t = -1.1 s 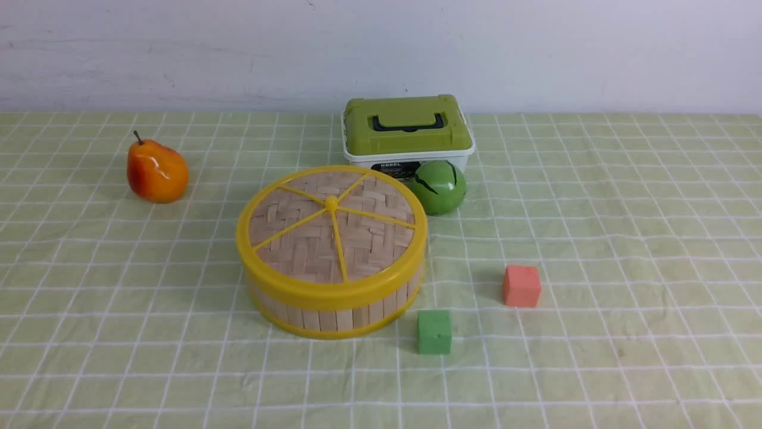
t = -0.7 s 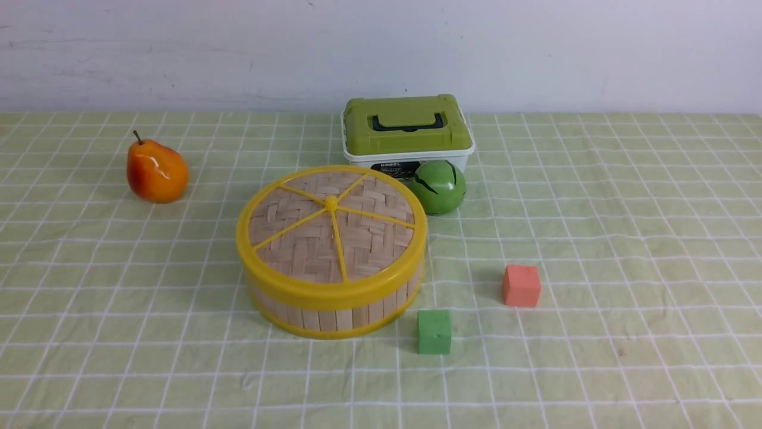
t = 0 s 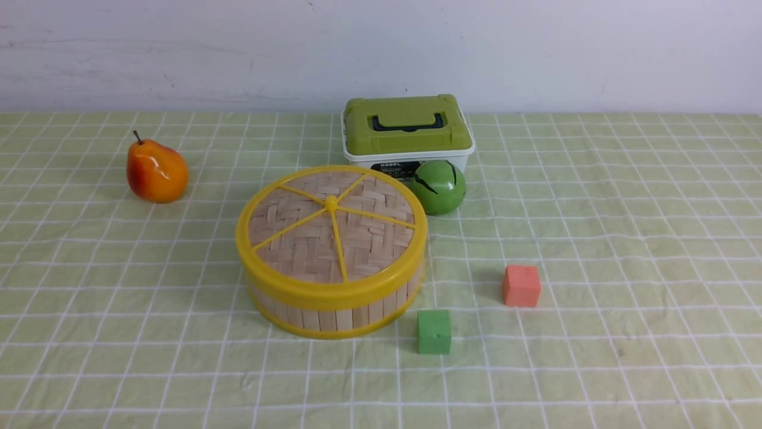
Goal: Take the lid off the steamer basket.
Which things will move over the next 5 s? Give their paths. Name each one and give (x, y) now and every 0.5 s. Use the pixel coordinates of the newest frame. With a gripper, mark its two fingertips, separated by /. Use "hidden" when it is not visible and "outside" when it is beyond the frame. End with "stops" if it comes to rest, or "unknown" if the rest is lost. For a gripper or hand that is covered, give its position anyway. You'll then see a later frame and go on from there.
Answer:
yellow-rimmed woven steamer lid: (332, 232) (332, 232) (332, 232) (332, 232) (332, 232) (332, 232) (332, 232) (274, 236) (196, 241) (117, 245) (135, 263)
robot's left gripper: outside outside outside outside (36, 79)/(36, 79) (225, 134)/(225, 134) (317, 182)/(349, 192) (327, 203)/(337, 206) (294, 128)/(306, 132) (56, 186)/(71, 186) (130, 238)/(142, 237)

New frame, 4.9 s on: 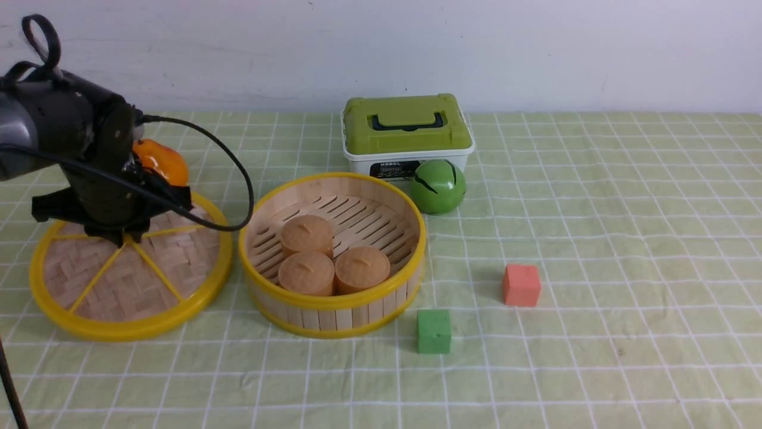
yellow-rimmed woven steamer lid: (132, 262) (150, 269) stops
robot's left gripper: (124, 235)/(135, 234) (101, 203)/(131, 200) outside outside outside outside outside stops

